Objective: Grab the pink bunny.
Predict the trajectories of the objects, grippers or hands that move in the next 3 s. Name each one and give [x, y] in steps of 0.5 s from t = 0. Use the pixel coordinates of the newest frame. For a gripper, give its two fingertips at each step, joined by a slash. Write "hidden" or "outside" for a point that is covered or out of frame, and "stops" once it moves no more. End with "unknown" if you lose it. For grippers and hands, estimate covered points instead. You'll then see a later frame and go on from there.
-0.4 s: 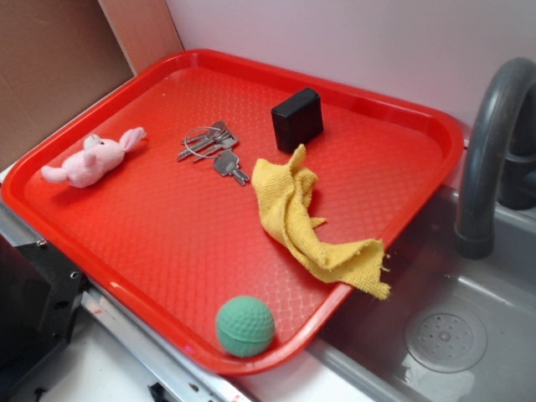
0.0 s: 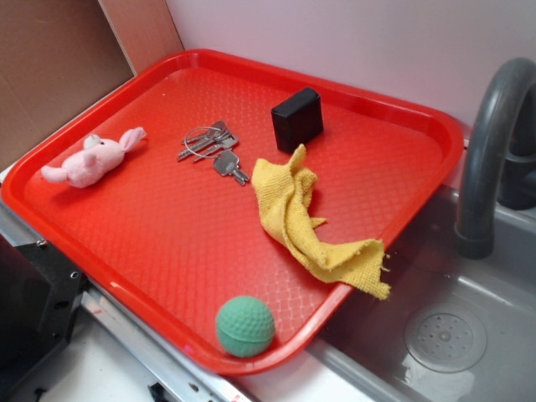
pink plush bunny: [94, 160] [94, 160] [94, 160] [90, 160] [85, 161] [77, 144] [66, 93]
robot's right gripper: outside outside/[20, 34] [28, 86]/[74, 103] [66, 136]/[109, 155] [83, 151]/[119, 170] [80, 149]/[107, 161] [76, 51]/[101, 57]

